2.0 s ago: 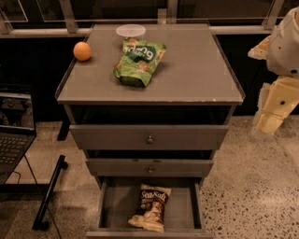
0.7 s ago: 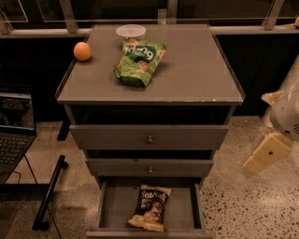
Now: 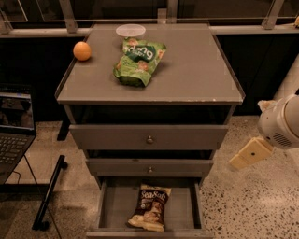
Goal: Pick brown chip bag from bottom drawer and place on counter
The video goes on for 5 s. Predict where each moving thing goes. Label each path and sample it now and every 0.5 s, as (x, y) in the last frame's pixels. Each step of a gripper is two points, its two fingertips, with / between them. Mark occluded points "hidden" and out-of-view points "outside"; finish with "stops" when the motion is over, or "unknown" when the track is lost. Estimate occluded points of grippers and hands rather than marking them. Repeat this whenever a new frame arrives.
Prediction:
robot gripper with yellow fingers: (231, 169)/(235, 158) (227, 169)/(231, 160) (212, 175)/(214, 168) (191, 184)/(190, 180) (185, 188)/(183, 184) (183, 191)/(182, 188) (181, 194)/(181, 191) (181, 193)/(181, 192) (180, 193)/(180, 193) (178, 195)/(178, 195) (170, 197)/(170, 198)

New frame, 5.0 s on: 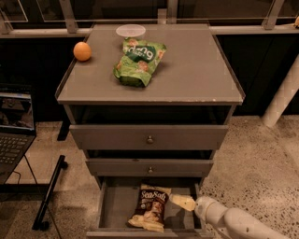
robot gripper with yellow fingers: (170, 197)/(170, 198) (162, 203)/(163, 204) (160, 205)/(161, 206) (160, 204)/(161, 206) (156, 204)/(157, 206) (150, 204)/(152, 207) (144, 204)/(147, 207) (142, 206)/(145, 209) (141, 209)/(144, 211) (143, 210)/(146, 211) (145, 211)/(147, 212)

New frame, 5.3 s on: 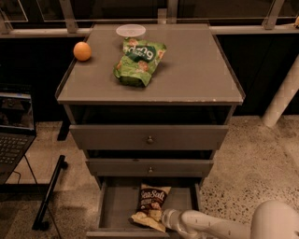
brown chip bag: (151, 207) (152, 208) (155, 209) (157, 209) (156, 206) (155, 204) (153, 206) (154, 207) (156, 204) (158, 203) (166, 197)
robot gripper with yellow fingers: (147, 212)/(148, 212) (147, 213)/(148, 213) (152, 214)/(152, 213) (156, 213)/(156, 212) (154, 210)/(155, 209) (153, 209)/(154, 208) (151, 211)/(152, 209) (153, 215)/(153, 213) (155, 212)/(156, 209) (157, 211)/(157, 208) (165, 204)/(165, 202)

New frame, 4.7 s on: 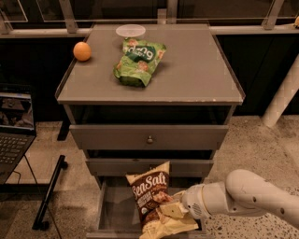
brown chip bag: (159, 203) (169, 191) (180, 173) (182, 154) (180, 147) (178, 133) (182, 107) (192, 88) (199, 72) (205, 56) (212, 47)
robot gripper with yellow fingers: (157, 211)/(157, 208) (169, 199)/(169, 196) (179, 183)/(180, 179) (181, 166)/(181, 162) (179, 159)/(180, 155) (178, 144)/(178, 140) (181, 116)/(181, 113) (190, 97)/(190, 94) (196, 80)/(196, 77) (202, 64)/(202, 62) (207, 55)/(207, 54)

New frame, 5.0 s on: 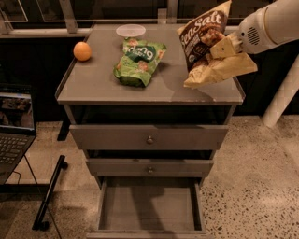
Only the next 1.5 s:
brown chip bag: (212, 47) (214, 52) (213, 56) (213, 56)
robot gripper with yellow fingers: (207, 55)/(207, 54) (209, 59)/(208, 57) (208, 62)/(207, 60) (208, 62)/(207, 60)

